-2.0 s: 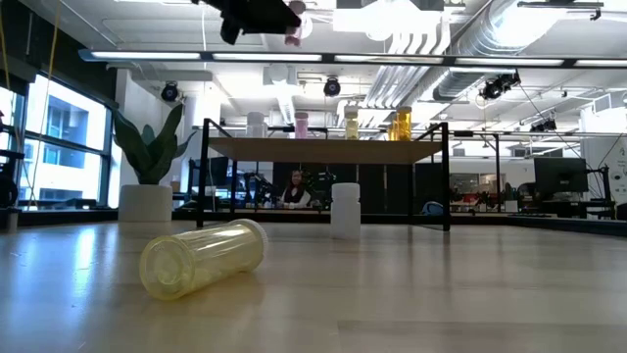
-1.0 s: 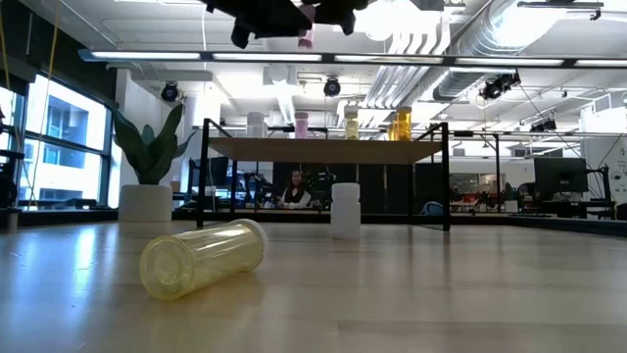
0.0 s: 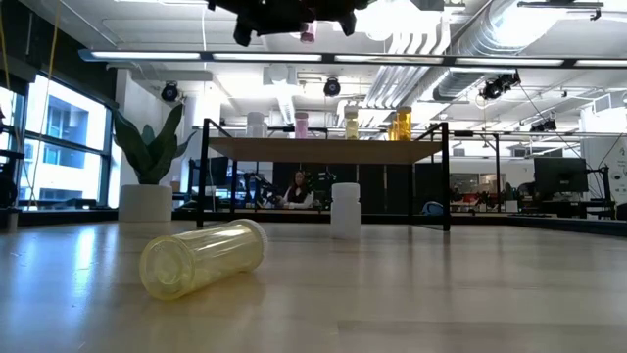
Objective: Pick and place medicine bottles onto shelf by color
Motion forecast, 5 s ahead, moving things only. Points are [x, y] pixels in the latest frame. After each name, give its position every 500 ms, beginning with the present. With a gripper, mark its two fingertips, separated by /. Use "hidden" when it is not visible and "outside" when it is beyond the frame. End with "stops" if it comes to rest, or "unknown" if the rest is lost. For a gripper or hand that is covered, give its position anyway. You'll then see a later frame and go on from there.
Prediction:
pink medicine bottle: [309, 21] [310, 21] [326, 17] [321, 49] [304, 82] [300, 99] [299, 100] [304, 101] [305, 106] [305, 116] [305, 124]
robot's left gripper: [308, 27]/[314, 20] [298, 21]/[307, 8] outside [268, 4]/outside [268, 6]/outside stops
robot's right gripper: [304, 5]/[304, 14] [305, 6]/[305, 15] outside/[325, 8] [316, 34]/[318, 41] [299, 67]/[302, 74] [292, 84]/[295, 90] [291, 83]/[294, 88] [289, 106]/[293, 110] [300, 95]/[304, 99] [295, 104]/[298, 108] [297, 107]/[300, 111]

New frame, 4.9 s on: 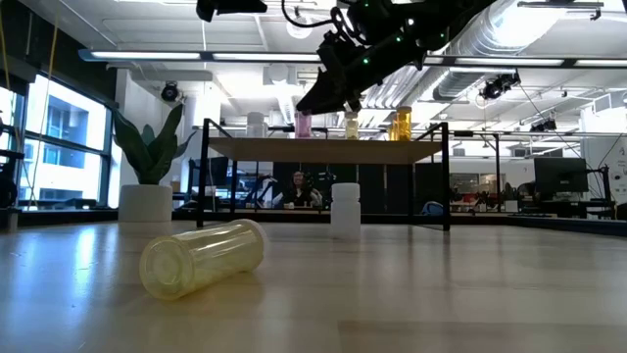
robot's left gripper: [267, 9]/outside [267, 9]/outside [267, 9]/outside [267, 9]/outside [267, 9]/outside [267, 9]/outside [262, 16]/[271, 6] [253, 21]/[264, 15] stops
robot's right gripper: [297, 107]/[301, 111] [296, 110]/[300, 113] [296, 109]/[300, 114] [296, 110]/[302, 115] [294, 105]/[301, 110] [299, 80]/[306, 87] [320, 79]/[324, 83] [316, 115]/[316, 115] [314, 130]/[314, 130] [311, 126]/[311, 126] [312, 124]/[312, 124]

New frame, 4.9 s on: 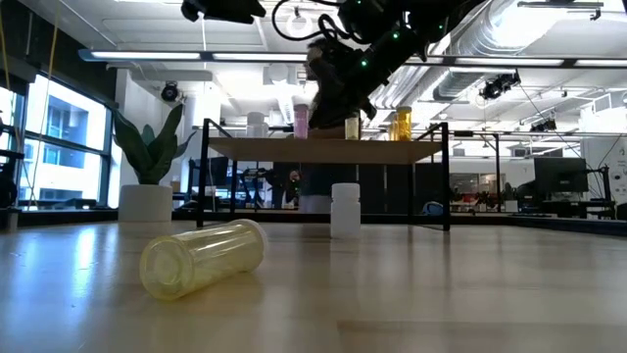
robot's left gripper: [253, 21]/[264, 16] [250, 31]/[261, 24] [253, 15]/[261, 1] [226, 15]/[231, 2] outside [179, 13]/outside [175, 17]/[171, 1] stops
robot's right gripper: [310, 126]/[310, 126] [327, 91]/[327, 91] [361, 70]/[361, 70] [367, 40]/[367, 40] outside outside outside outside outside/[246, 29] [218, 105]/[271, 130] [182, 174]/[240, 201]

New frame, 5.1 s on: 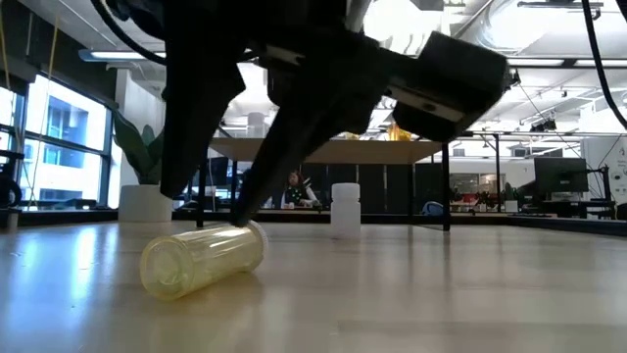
pale yellow medicine bottle: [203, 259] [218, 260] [228, 261] [188, 188] [122, 28] hidden hidden hidden hidden hidden hidden
robot's left gripper: [175, 17]/[171, 1] [175, 17]/[171, 1] [175, 17]/[170, 0] [162, 1]/outside outside outside outside outside outside outside outside
robot's right gripper: [189, 186]/[245, 211] [200, 238]/[258, 261] [226, 265]/[268, 278] [172, 226]/[211, 242] outside/[141, 20] outside outside outside outside outside outside

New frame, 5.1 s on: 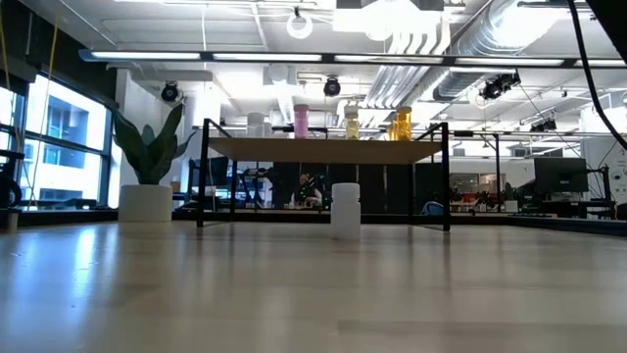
pale yellow medicine bottle: hidden hidden hidden hidden [266, 11] [273, 7] [283, 2] [283, 1] [283, 2] [288, 5] [295, 10]
robot's left gripper: outside outside outside outside [260, 5]/outside [283, 6]/outside outside outside outside [282, 5]/outside [265, 11]/[273, 4]
robot's right gripper: outside outside outside outside outside outside outside outside outside outside outside/[292, 3]

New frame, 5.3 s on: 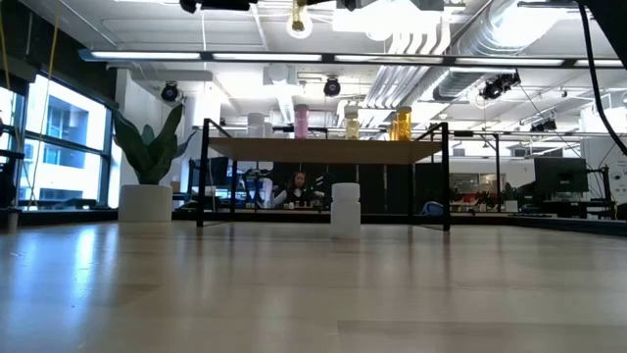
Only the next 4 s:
pale yellow medicine bottle: [299, 13] [334, 18] [369, 23] [355, 63] [350, 93] [351, 116] [354, 123] stops
robot's right gripper: outside/[299, 2] outside [363, 4]/[364, 11] [347, 45]/[349, 52] [344, 82]/[347, 88] [346, 99]/[349, 103] [347, 108]/[350, 112] stops

